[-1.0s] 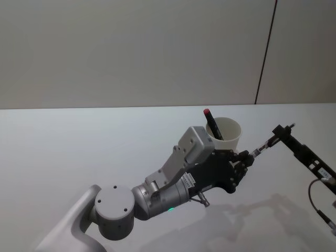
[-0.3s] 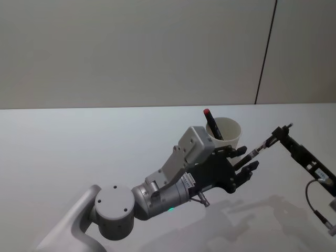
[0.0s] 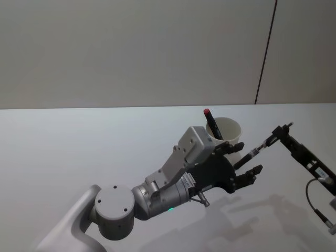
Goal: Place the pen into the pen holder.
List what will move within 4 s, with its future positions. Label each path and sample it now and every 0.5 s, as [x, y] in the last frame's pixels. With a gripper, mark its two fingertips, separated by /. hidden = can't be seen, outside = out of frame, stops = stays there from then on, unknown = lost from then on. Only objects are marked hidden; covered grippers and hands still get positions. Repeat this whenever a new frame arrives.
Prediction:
black and silver pen: [261, 147] [268, 140] [274, 122] [269, 106] [256, 100] [244, 102] [234, 106] [232, 124] [233, 135]
robot's right gripper: [277, 131]/[279, 132] [283, 123]/[285, 124] [289, 106]/[292, 106] [281, 88]/[283, 88] [264, 83]/[266, 82] [248, 86]/[251, 85] [238, 90]/[241, 89] [230, 96]/[237, 93] [226, 98]/[243, 91]

